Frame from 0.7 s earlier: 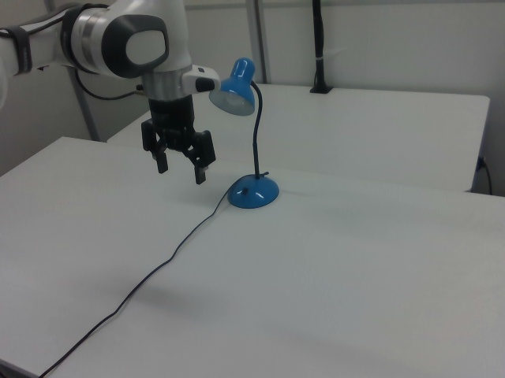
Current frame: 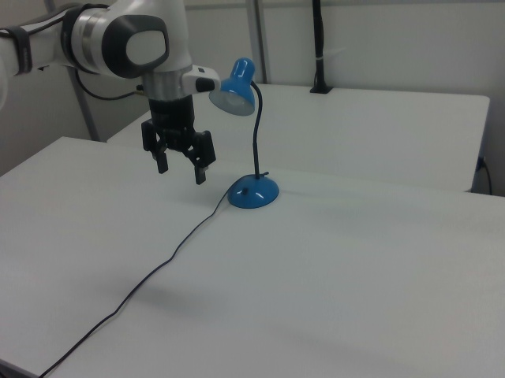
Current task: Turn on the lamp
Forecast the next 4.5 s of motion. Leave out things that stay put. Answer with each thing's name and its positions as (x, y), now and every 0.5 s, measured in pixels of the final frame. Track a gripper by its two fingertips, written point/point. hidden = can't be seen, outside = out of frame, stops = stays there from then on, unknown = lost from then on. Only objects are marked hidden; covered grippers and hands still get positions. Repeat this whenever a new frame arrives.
gripper: (200, 182)/(166, 172) (202, 180)/(191, 177) (218, 180)/(218, 180) (237, 181)/(237, 180) (246, 186)/(246, 186) (247, 184)/(246, 184) (247, 186)/(247, 186) (247, 185)/(246, 185) (237, 175)/(237, 175) (196, 185)/(188, 183)

